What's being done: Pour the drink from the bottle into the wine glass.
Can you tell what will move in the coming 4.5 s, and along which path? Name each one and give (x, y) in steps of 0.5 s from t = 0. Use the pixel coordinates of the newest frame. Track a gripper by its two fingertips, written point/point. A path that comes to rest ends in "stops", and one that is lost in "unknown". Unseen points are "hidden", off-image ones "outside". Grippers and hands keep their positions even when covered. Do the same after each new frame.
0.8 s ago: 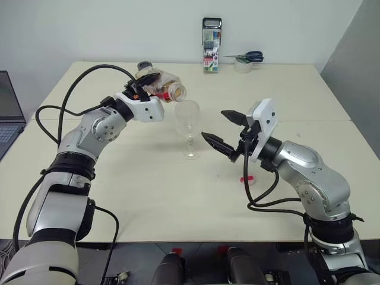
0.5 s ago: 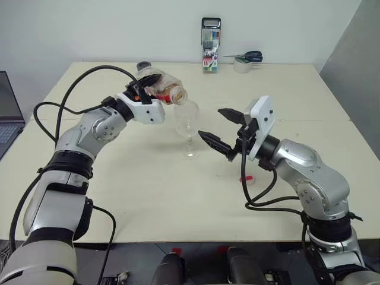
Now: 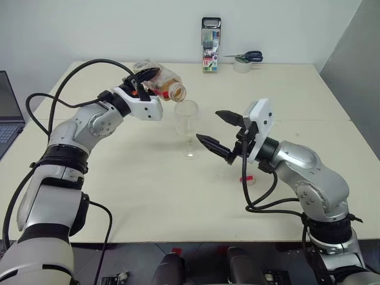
clear plastic drink bottle: (159, 80) (155, 76) (155, 73) (155, 69) (155, 70) (156, 71) (162, 78) (139, 102) (124, 126) (122, 131)
left gripper: (160, 69)/(153, 93) (156, 64)/(150, 89) (157, 61)/(150, 86) (157, 57)/(151, 83) (158, 58)/(151, 84) (159, 58)/(152, 84) (160, 65)/(152, 87) (146, 101)/(126, 105) (134, 128)/(110, 129) (140, 140)/(108, 138)
right gripper: (215, 112)/(196, 134) (227, 115)/(211, 141) (228, 120)/(212, 145) (228, 124)/(213, 148) (227, 125)/(212, 150) (227, 125)/(211, 150) (225, 123)/(209, 149) (214, 126)/(199, 154) (202, 133)/(190, 162) (199, 133)/(188, 162)

